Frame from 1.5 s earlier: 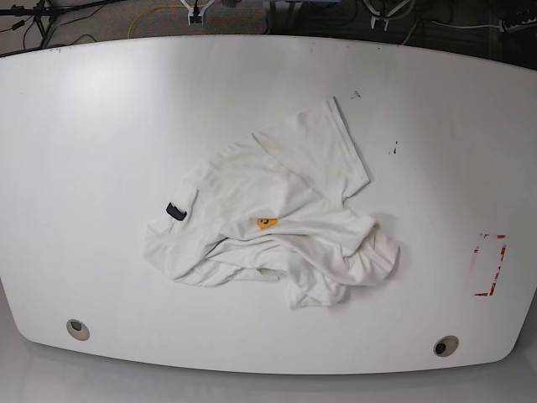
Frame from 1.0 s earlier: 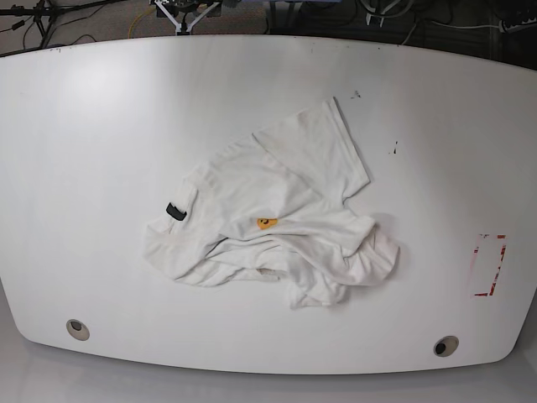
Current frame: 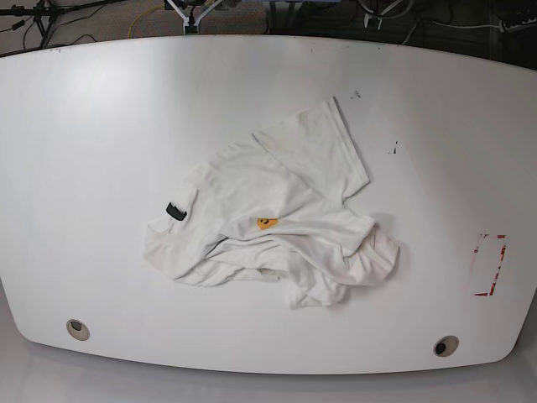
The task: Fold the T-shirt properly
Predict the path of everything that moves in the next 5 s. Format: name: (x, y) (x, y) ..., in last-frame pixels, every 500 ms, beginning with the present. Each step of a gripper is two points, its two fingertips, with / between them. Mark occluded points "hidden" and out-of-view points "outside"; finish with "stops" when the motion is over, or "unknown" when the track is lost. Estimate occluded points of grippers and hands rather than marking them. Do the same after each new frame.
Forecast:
robot's left gripper: (380, 8)/(355, 3) (371, 9)/(347, 4) (370, 12)/(345, 7) (377, 20)/(351, 14) (381, 19)/(355, 13) (392, 17)/(364, 10) (396, 10)/(367, 3) (400, 14)/(371, 6) (406, 16)/(375, 8) (407, 21)/(375, 12) (409, 29)/(377, 19)
robot's right gripper: (214, 7)/(186, 5) (212, 4)/(190, 3) outside outside outside outside outside outside outside outside outside/(148, 0)

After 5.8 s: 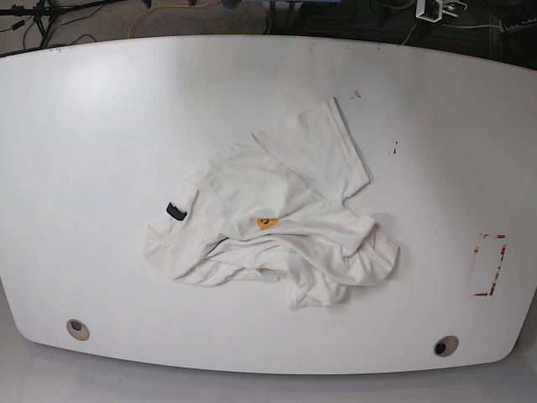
robot's left gripper: (420, 43)/(387, 34) (423, 59)/(388, 48) (432, 84)/(397, 74) (435, 98)/(400, 89) (435, 114)/(398, 104) (439, 132)/(402, 123) (436, 147)/(400, 139) (429, 152)/(393, 143) (434, 160)/(397, 151) stops
robot's right gripper: (187, 7)/(150, 7) (185, 12)/(148, 12) (186, 30)/(149, 30) (189, 47)/(152, 48) (188, 73)/(150, 73) (197, 98)/(159, 99) (194, 114)/(155, 114) (205, 123)/(167, 124) (193, 149)/(154, 148) (201, 182)/(162, 182) (253, 200)/(213, 208)

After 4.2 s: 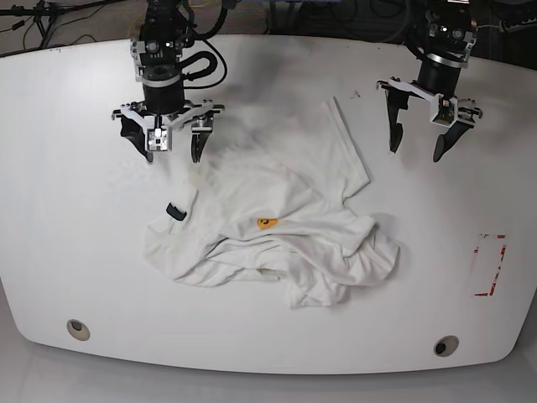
robot's right gripper: (192, 164)/(153, 163) (231, 187)/(191, 193) (261, 200)/(221, 208) (257, 213)/(218, 220) (240, 225)/(205, 230) (212, 250)/(178, 251) (214, 252)/(180, 255) (212, 244)/(180, 249) (217, 237)/(186, 241) (218, 233)/(189, 236) (214, 233)/(184, 237)

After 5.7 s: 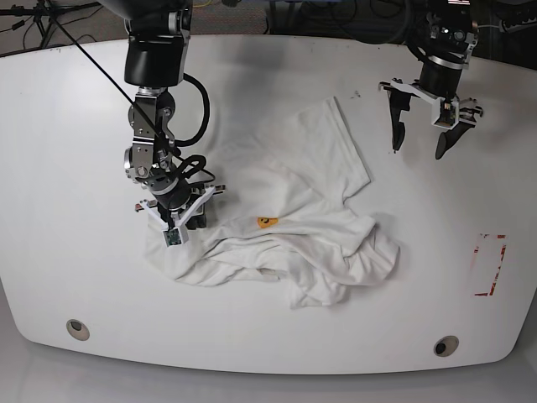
robot's right gripper: (202, 230)/(196, 231) (201, 230)/(179, 233) (191, 228)/(168, 231) (177, 241)/(155, 245) (150, 250)/(125, 252) (176, 231)/(153, 234) (183, 223)/(161, 226) (195, 216)/(173, 219) (192, 225)/(170, 228) (199, 232)/(176, 236) (238, 222)/(215, 230)

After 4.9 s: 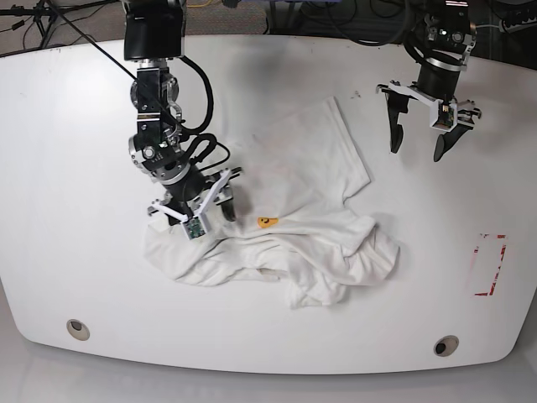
white T-shirt: (278, 214) (278, 214) (278, 214) (278, 214) (278, 214) (278, 214) (277, 214) (276, 214) (271, 207) stops
robot's left gripper: (435, 163)/(399, 156) (437, 164)/(401, 156) (438, 164)/(401, 156) (438, 165)/(401, 157) (439, 172)/(402, 164) (440, 170)/(403, 163) (439, 171)/(402, 163) (439, 172)/(402, 165) (438, 179)/(400, 171) (438, 194)/(401, 187) (406, 234)/(370, 225)
robot's right gripper: (229, 224)/(206, 232) (246, 218)/(224, 226) (259, 218)/(238, 225) (240, 215)/(219, 222) (233, 213)/(215, 219) (243, 217)/(224, 222) (228, 214)/(209, 218) (219, 215)/(214, 216) (208, 204)/(202, 206) (218, 199)/(218, 199) (213, 193)/(211, 194)

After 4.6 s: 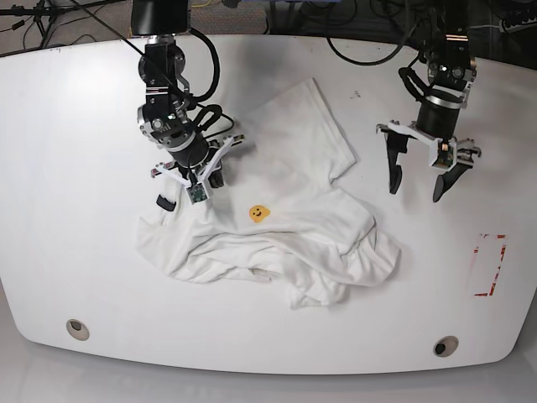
robot's left gripper: (434, 202)/(397, 195) (401, 228)/(366, 220) (375, 231)/(341, 220) (390, 224)/(359, 215) (394, 219)/(361, 211) (394, 218)/(362, 210) (396, 215)/(365, 206) (388, 219)/(357, 210) (392, 213)/(361, 204) (405, 190)/(375, 181) (417, 199)/(386, 191)
robot's right gripper: (218, 191)/(218, 191) (213, 189)/(211, 189) (199, 189)/(197, 190) (194, 197)/(192, 197) (213, 208)/(204, 212) (206, 200)/(202, 201) (204, 185)/(203, 185) (224, 180)/(209, 186) (224, 179)/(208, 187) (223, 161)/(207, 168) (219, 174)/(201, 181)

